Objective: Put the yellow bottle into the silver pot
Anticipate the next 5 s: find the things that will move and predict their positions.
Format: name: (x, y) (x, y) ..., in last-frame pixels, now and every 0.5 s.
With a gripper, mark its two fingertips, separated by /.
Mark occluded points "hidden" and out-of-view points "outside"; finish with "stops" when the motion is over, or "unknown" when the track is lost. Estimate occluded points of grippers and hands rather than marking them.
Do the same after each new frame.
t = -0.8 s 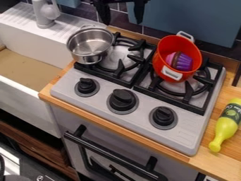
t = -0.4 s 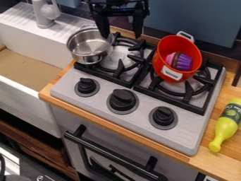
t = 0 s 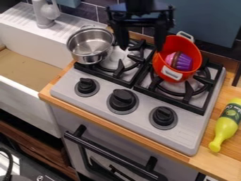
yellow bottle: (228, 122) (228, 122) (228, 122) (228, 122) (228, 122) (228, 122) (229, 123) (230, 123) (229, 102) (193, 65) (138, 33)
black gripper: (124, 50)/(159, 51) (144, 73)/(180, 78) (164, 97)/(202, 104) (185, 120)/(224, 130) (193, 131)/(232, 141) (199, 138)/(236, 148) (206, 143)/(235, 152) (211, 147)/(228, 152) (208, 126)/(226, 131) (173, 89)/(191, 93) (121, 56)/(137, 56)

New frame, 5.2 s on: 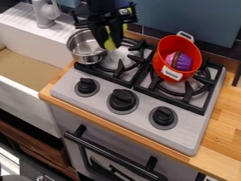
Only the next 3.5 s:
yellow bottle: (118, 26) (107, 26) (97, 26) (91, 33) (90, 44) (89, 44) stops
black gripper: (104, 48)/(118, 47) (93, 47)/(107, 47) (83, 45)/(96, 46) (77, 47)/(91, 48) (73, 51)/(89, 51) (81, 48)/(102, 48) (88, 45)/(114, 45) (94, 43)/(124, 42)

